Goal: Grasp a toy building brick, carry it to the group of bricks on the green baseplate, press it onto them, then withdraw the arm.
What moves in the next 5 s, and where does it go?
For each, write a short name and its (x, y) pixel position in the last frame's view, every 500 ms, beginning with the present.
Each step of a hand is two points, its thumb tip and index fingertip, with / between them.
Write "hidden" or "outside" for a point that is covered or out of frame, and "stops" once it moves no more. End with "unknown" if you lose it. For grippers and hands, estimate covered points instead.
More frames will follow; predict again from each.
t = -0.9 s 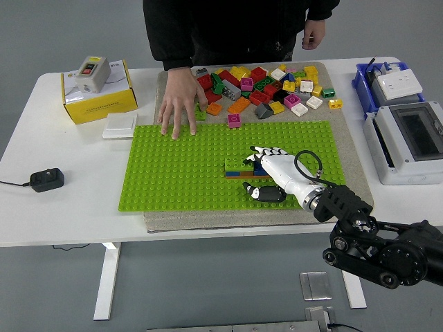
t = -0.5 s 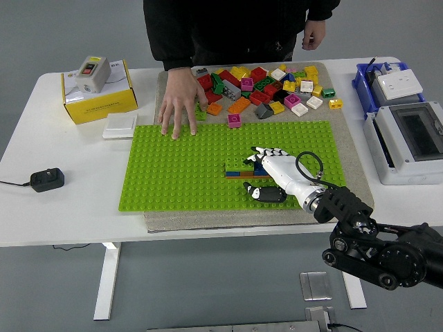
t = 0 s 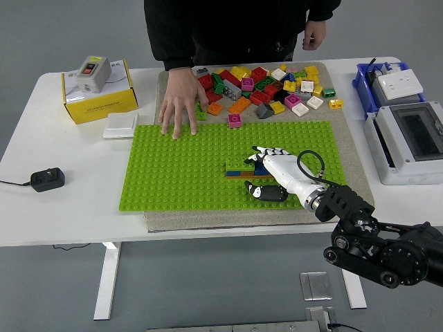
white and black robot hand: (246, 183)/(245, 162) (244, 174)/(244, 154) (247, 178)/(246, 158) (249, 182)/(247, 162) (247, 179)/(246, 160) (241, 176)/(240, 156) (235, 179)/(234, 160) (235, 180)/(235, 161) (236, 181)/(235, 162) (237, 174)/(235, 154) (256, 135)/(260, 119)
human hand on the left: (204, 109)/(194, 134) (204, 109)/(194, 134) (204, 109)/(194, 134) (204, 109)/(194, 134) (204, 109)/(194, 134) (204, 109)/(194, 134) (205, 109)/(194, 134) (206, 109)/(194, 134) (200, 90)/(189, 107) (105, 7)/(98, 10) outside
human hand on the right: (305, 47)/(307, 49) (304, 47)/(307, 49) (304, 47)/(307, 49) (304, 47)/(307, 49) (304, 47)/(307, 49) (304, 46)/(307, 49) (307, 44)/(309, 47) (313, 42)/(315, 45) (304, 44)/(307, 47) (189, 49)/(194, 50) outside

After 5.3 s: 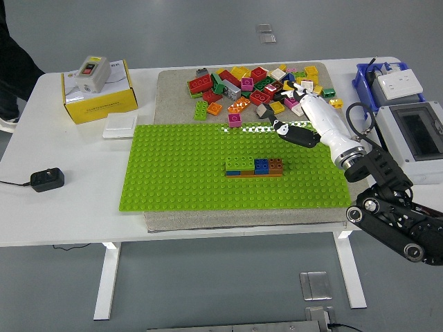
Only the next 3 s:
white and black robot hand: (268, 112)/(275, 98) (307, 109)/(314, 91) (324, 127)/(332, 114) (327, 128)/(335, 115) (334, 121)/(342, 108) (344, 111)/(351, 101) (350, 107)/(355, 99)

